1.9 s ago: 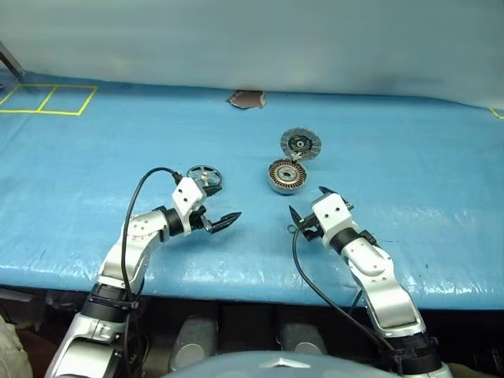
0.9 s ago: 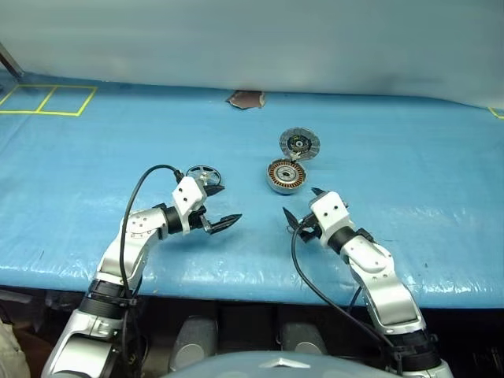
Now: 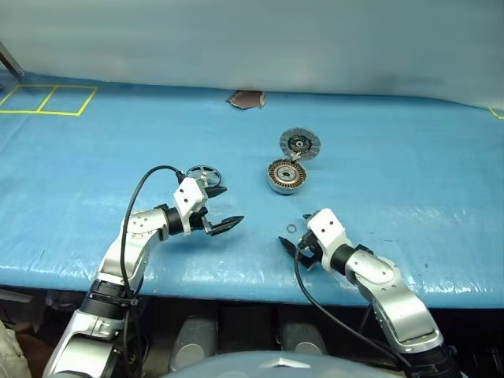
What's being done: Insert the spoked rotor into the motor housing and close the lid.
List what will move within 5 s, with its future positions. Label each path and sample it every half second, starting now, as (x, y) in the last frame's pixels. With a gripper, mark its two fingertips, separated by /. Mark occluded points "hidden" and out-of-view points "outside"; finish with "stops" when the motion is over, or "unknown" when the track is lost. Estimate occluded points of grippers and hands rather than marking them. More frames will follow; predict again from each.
motor housing with copper windings: (286, 176) (286, 176) (286, 176) (286, 176) (286, 176) (286, 176) (285, 176) (268, 183) (249, 194) (246, 199) (244, 201)
round motor lid: (299, 143) (299, 143) (299, 143) (299, 143) (299, 143) (299, 143) (298, 143) (281, 151) (262, 160) (256, 164) (253, 166)
left gripper: (228, 189)/(244, 217) (225, 191)/(242, 218) (223, 192)/(240, 220) (217, 195)/(235, 221) (217, 195)/(235, 221) (217, 195)/(235, 222) (217, 195)/(235, 222) (200, 191)/(219, 218) (187, 189)/(206, 216) (191, 190)/(210, 216) (205, 192)/(223, 219)
right gripper: (278, 236)/(302, 216) (271, 215)/(291, 190) (264, 195)/(279, 164) (271, 201)/(279, 166) (275, 201)/(282, 166) (279, 201)/(284, 166) (280, 195)/(285, 172) (264, 201)/(269, 182) (245, 214)/(251, 192) (235, 219)/(245, 189) (254, 219)/(275, 193)

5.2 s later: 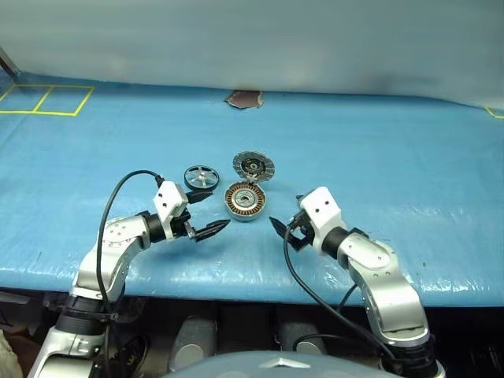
small metal washer: (291, 228) (291, 228) (291, 228) (290, 229) (273, 218) (246, 199) stops
left gripper: (213, 193)/(231, 220) (225, 192)/(239, 222) (232, 202)/(244, 233) (236, 210)/(247, 241) (231, 210)/(243, 241) (224, 210)/(237, 240) (218, 211)/(232, 239) (217, 211)/(232, 238) stops
right gripper: (269, 217)/(296, 196) (274, 234)/(301, 218) (277, 233)/(298, 222) (282, 232)/(295, 226) (270, 222)/(276, 217) (246, 204)/(250, 199) (243, 202)/(247, 197) stops

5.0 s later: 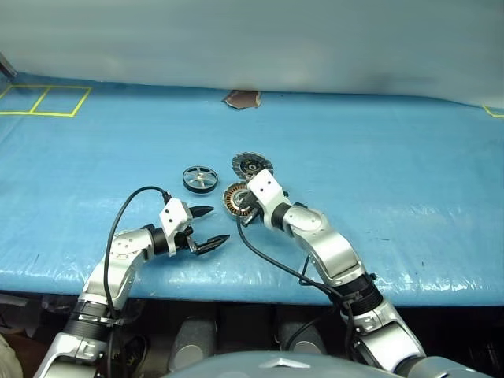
spoked rotor: (202, 179) (202, 179) (202, 179) (202, 179) (202, 179) (200, 180) (199, 181) (197, 182) (195, 182) (199, 189) (210, 197)
left gripper: (214, 208)/(230, 235) (204, 200)/(222, 225) (194, 188)/(212, 211) (193, 169)/(204, 190) (191, 150)/(195, 169) (195, 160)/(192, 179) (198, 170)/(195, 187) (199, 175)/(196, 189) (198, 175)/(195, 189) (201, 182)/(197, 196) (210, 189)/(205, 205)
right gripper: (239, 204)/(248, 195) (240, 201)/(246, 195) (240, 200)/(244, 196) (238, 209)/(241, 206) (235, 218)/(239, 216) (239, 221)/(242, 218) (242, 222)/(244, 219) (243, 222)/(245, 220) (243, 221)/(245, 219) (244, 218)/(247, 215) (247, 214)/(250, 212)

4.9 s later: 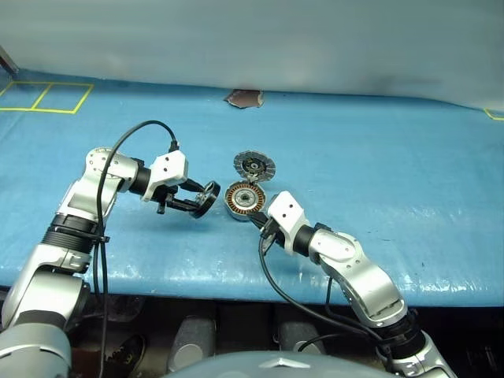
spoked rotor: (205, 199) (230, 190) (239, 192) (241, 192) (241, 191) (244, 198) stops
left gripper: (206, 191)/(200, 207) (229, 180)/(224, 198) (239, 182)/(232, 198) (240, 182)/(233, 198) (240, 180)/(233, 197) (246, 178)/(237, 202) (233, 184)/(222, 209) (225, 193)/(228, 220) (223, 198)/(229, 222) (222, 202)/(231, 223) (210, 195)/(222, 214)
right gripper: (247, 214)/(249, 212) (250, 215)/(252, 212) (251, 216)/(254, 213) (256, 221)/(258, 219) (256, 220)/(258, 217) (257, 218)/(260, 216) (262, 201)/(265, 198) (244, 193)/(247, 191) (252, 169)/(255, 166) (264, 140)/(268, 138) (245, 136)/(248, 134)

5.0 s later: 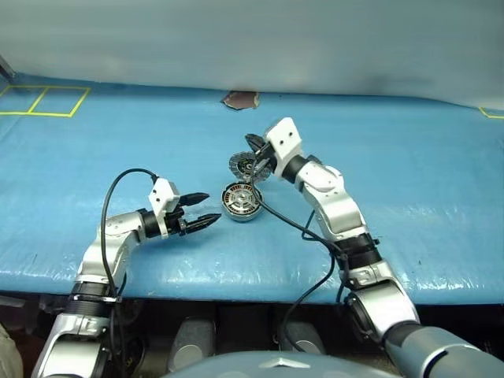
round motor lid: (250, 167) (247, 174) (242, 198) (241, 200) (241, 200) (241, 200) (242, 199) (241, 199) (240, 199) (240, 199) (236, 198)
left gripper: (210, 195)/(222, 214) (193, 194)/(206, 211) (191, 187)/(205, 205) (203, 190)/(215, 209) (215, 194)/(226, 213) (215, 194)/(227, 214) (210, 195)/(222, 213) (208, 196)/(220, 215) (207, 197)/(219, 216) (204, 199)/(217, 217) (203, 200)/(217, 218)
right gripper: (245, 136)/(248, 134) (233, 151)/(236, 149) (237, 187)/(240, 183) (235, 194)/(240, 189) (235, 195)/(243, 188) (227, 205)/(250, 183) (228, 198)/(245, 183) (226, 199)/(244, 183) (225, 201)/(244, 183) (224, 200)/(243, 183) (220, 198)/(240, 182)

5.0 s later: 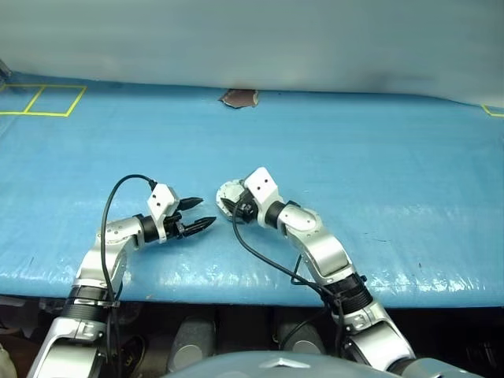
motor housing with copper windings: (237, 202) (237, 202) (238, 202) (240, 203) (241, 203) (242, 204) (243, 205) (245, 205) stops
round motor lid: (236, 198) (236, 198) (238, 199) (240, 200) (241, 200) (242, 200) (243, 201) (245, 201) stops
left gripper: (203, 200)/(217, 218) (203, 200)/(217, 218) (201, 192)/(215, 207) (207, 188)/(209, 191) (217, 188)/(218, 191) (224, 193)/(226, 196) (228, 193)/(230, 196) (229, 194)/(231, 197) (234, 196)/(235, 199) stops
right gripper: (220, 198)/(240, 182) (220, 200)/(239, 183) (221, 199)/(241, 183) (224, 202)/(243, 183) (224, 202)/(243, 183) (225, 202)/(244, 184) (226, 204)/(247, 185) (238, 205)/(253, 190) (261, 202)/(263, 199) (269, 203)/(268, 198) (264, 200)/(260, 191)

